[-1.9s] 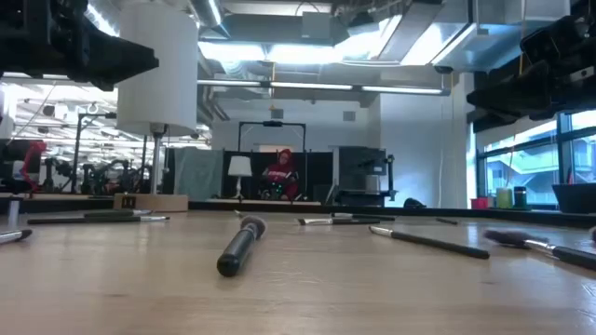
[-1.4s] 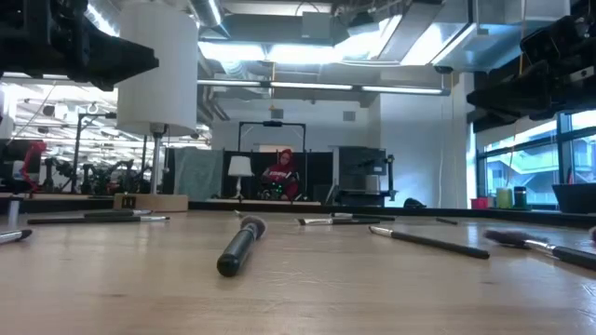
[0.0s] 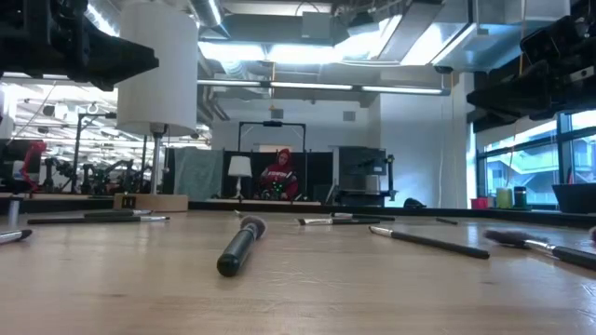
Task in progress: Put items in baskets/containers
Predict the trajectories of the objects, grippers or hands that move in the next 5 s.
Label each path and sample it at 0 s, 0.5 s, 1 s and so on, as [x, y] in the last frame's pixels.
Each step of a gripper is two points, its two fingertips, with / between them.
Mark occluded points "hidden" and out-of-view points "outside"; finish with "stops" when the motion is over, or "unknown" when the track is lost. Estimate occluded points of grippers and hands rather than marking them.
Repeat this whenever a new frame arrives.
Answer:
thin black makeup brush: [362, 216] [362, 216] [362, 216] [362, 216] [362, 216] [366, 216] [370, 216] [368, 216] [340, 161] [310, 95] [307, 81]
robot's left gripper: [158, 61]/[154, 54] [158, 61]/[154, 54] [159, 67]/[157, 61] [157, 33]/[155, 25] [158, 40]/[153, 27] [158, 96]/[156, 86] [152, 118]/[155, 110] [150, 138]/[153, 130] [155, 132]/[161, 123] [210, 96]/[215, 85] [280, 60]/[290, 53]
robot's right gripper: [471, 100]/[468, 102] [470, 92]/[467, 95] [448, 95]/[449, 98] [402, 129]/[403, 130] [363, 178]/[367, 179] [357, 214]/[363, 213] [376, 232]/[377, 232] [370, 228]/[371, 228] [322, 143]/[323, 145] [304, 83]/[304, 85] [303, 84]/[303, 86]

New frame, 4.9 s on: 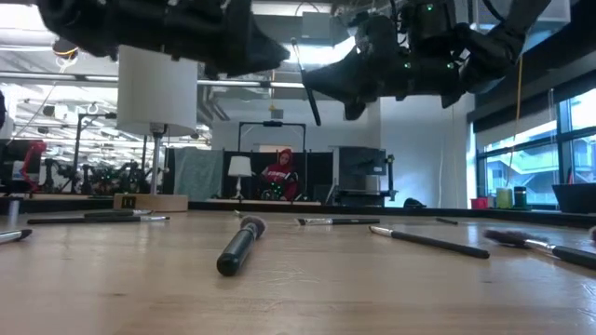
thin black makeup brush: [306, 82] [307, 74] [308, 70] [308, 71] [307, 75] [308, 77] [308, 78] [300, 76] [271, 80] hidden hidden
robot's left gripper: [278, 62]/[289, 55] [294, 63]/[300, 49] [296, 58]/[299, 51] [296, 59]/[301, 47] [296, 56]/[301, 45] [314, 69]/[318, 60] [315, 57]/[317, 49] [313, 64]/[315, 61] [256, 81]/[257, 79] [92, 35]/[91, 31] outside
robot's right gripper: [303, 82]/[302, 84] [304, 72]/[303, 74] [304, 69]/[304, 71] [304, 70]/[303, 72] [304, 74]/[303, 75] [304, 75]/[303, 77] [304, 79]/[303, 80] [304, 76]/[303, 77] [306, 93]/[306, 98] [307, 101]/[307, 107] [313, 128]/[314, 133]

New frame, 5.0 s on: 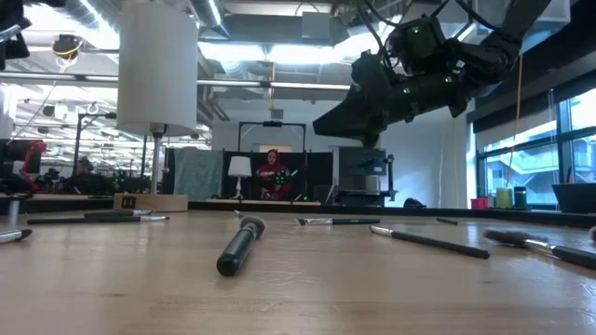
thin black makeup brush: [117, 213] [117, 213] [117, 213] [117, 213] [117, 213] [117, 213] [118, 213] [118, 213] [113, 179] [105, 121] [74, 58]
robot's left gripper: outside outside outside [36, 108]/[30, 100] [111, 125]/[122, 124] [125, 175]/[137, 181] [130, 195]/[142, 202] [128, 216]/[135, 219] [136, 214]/[138, 214] [127, 119]/[129, 117] [106, 46]/[106, 43]

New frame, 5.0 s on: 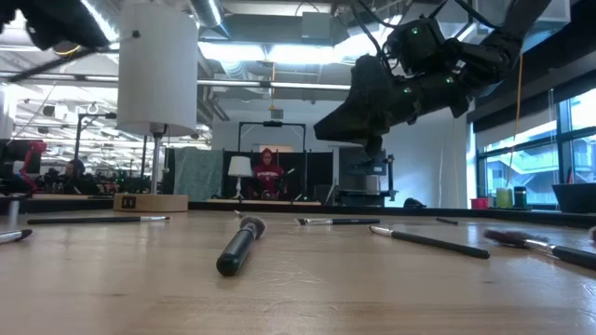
robot's left gripper: [106, 46]/[106, 43] [26, 5]/outside outside outside outside outside outside [1, 92]/outside outside outside outside
robot's right gripper: [314, 131]/[316, 137] [316, 137]/[318, 143] [315, 135]/[317, 141] [305, 120]/[308, 126] [305, 120]/[307, 126] [305, 120]/[307, 126] [305, 120]/[307, 126] [300, 107]/[301, 115] [303, 116]/[304, 122] stops

